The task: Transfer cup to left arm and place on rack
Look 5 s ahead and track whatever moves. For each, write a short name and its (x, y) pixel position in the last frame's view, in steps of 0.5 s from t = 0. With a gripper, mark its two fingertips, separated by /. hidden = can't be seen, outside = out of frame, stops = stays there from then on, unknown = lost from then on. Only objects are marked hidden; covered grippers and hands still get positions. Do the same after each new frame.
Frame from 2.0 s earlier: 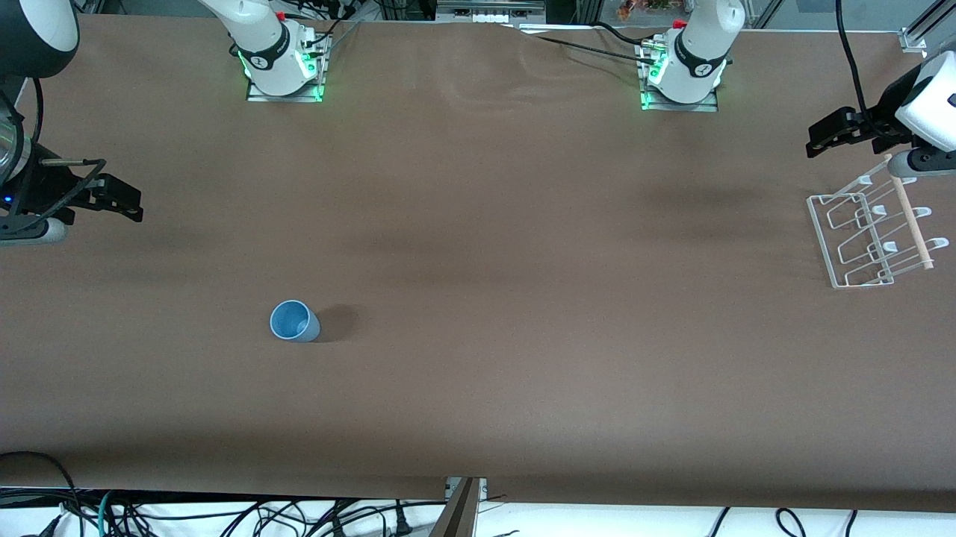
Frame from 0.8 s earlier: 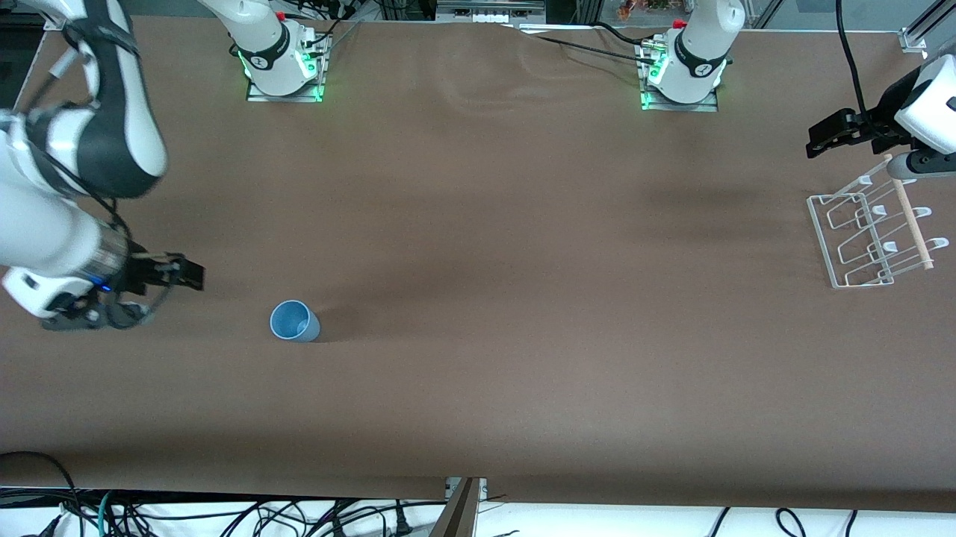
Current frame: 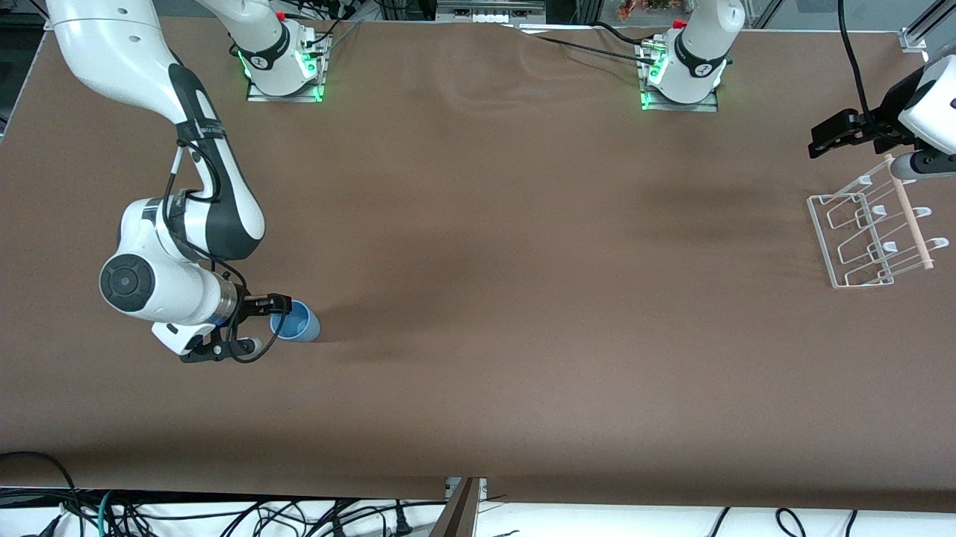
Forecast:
blue plastic cup: (294, 321) (294, 321) (294, 321) (295, 318) (318, 325) (395, 313) (448, 297) (482, 279) (491, 271) (505, 259) (508, 256)
robot's left gripper: (813, 152)/(874, 147) (814, 152)/(874, 147) (814, 151)/(875, 147) (816, 150)/(877, 145) (816, 150)/(877, 145) (817, 150)/(878, 145) (815, 150)/(877, 157) (722, 184)/(773, 216) (593, 203)/(631, 242) (537, 213)/(562, 253) (531, 217)/(555, 257)
robot's right gripper: (242, 315)/(284, 310) (242, 316)/(283, 311) (253, 321)/(286, 317) (272, 320)/(274, 320) (295, 329)/(297, 329) (372, 317)/(374, 317) (428, 297)/(430, 297) (462, 274)/(464, 275) (470, 268)/(472, 268) (483, 257)/(485, 257) (487, 254)/(489, 254)

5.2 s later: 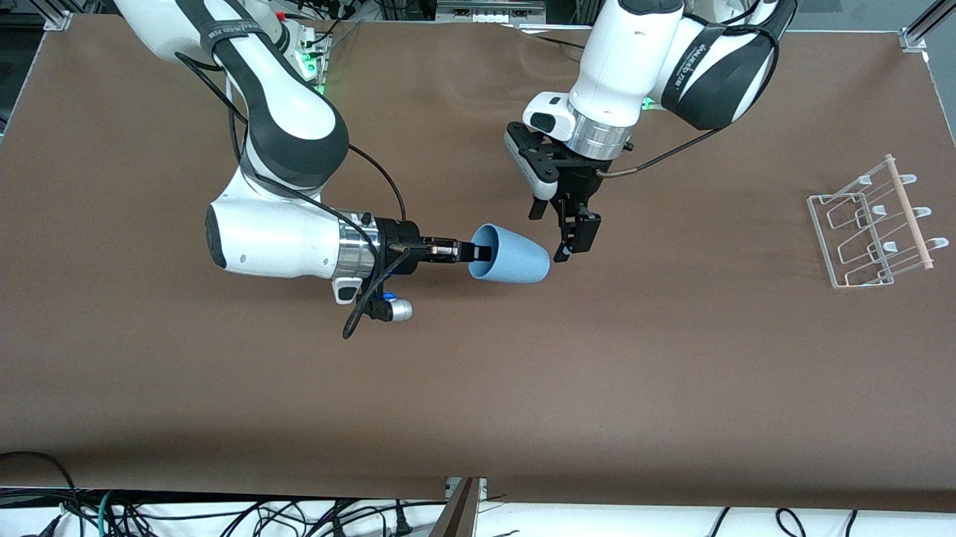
blue plastic cup: (509, 255) (514, 242) (519, 232) (520, 233) (536, 246) (605, 258) (707, 262) (810, 233) (871, 201) (888, 180) (884, 163)
robot's left gripper: (535, 221)/(558, 260) (537, 224)/(561, 263) (532, 229)/(556, 269) (529, 239)/(545, 266) (537, 245)/(554, 273) (607, 253)/(632, 278) (707, 240)/(737, 263) (808, 193)/(839, 212) (892, 160)/(923, 176) (909, 138)/(938, 152) (900, 123)/(929, 136)
robot's right gripper: (487, 254)/(489, 254) (490, 240)/(492, 240) (499, 232)/(501, 232) (500, 232)/(502, 232) (488, 234)/(507, 234) (411, 265)/(436, 274) (353, 288)/(384, 295) (284, 300)/(320, 302) (178, 302)/(227, 297) (74, 243)/(132, 247) (81, 233)/(143, 232)

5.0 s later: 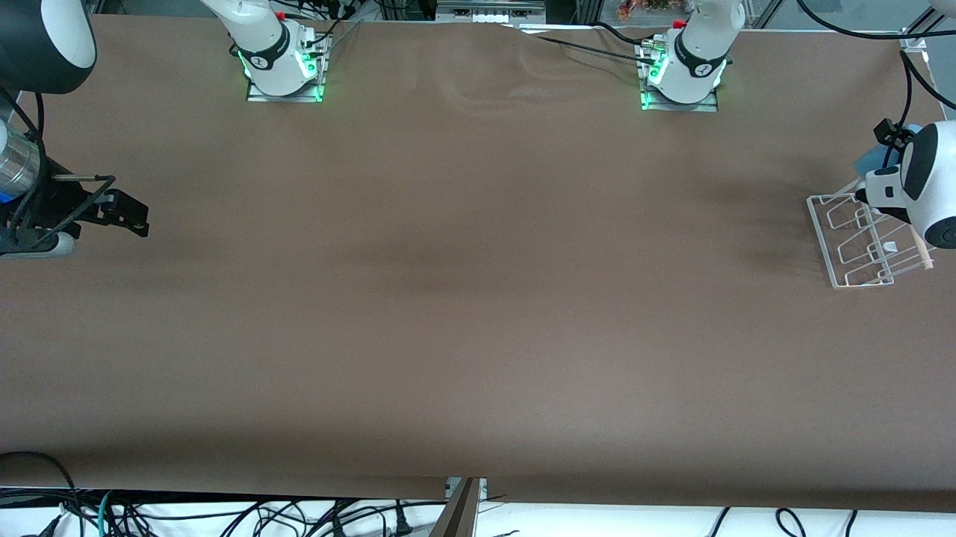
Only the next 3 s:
blue plastic cup: (884, 163) (877, 169) (868, 175) (858, 184) (848, 194) stops
robot's left gripper: (900, 123)/(929, 136) (891, 133)/(920, 145) (883, 138)/(911, 150) (885, 142)/(933, 160) (860, 169)/(912, 189) (798, 190)/(858, 199) (799, 201)/(863, 201)

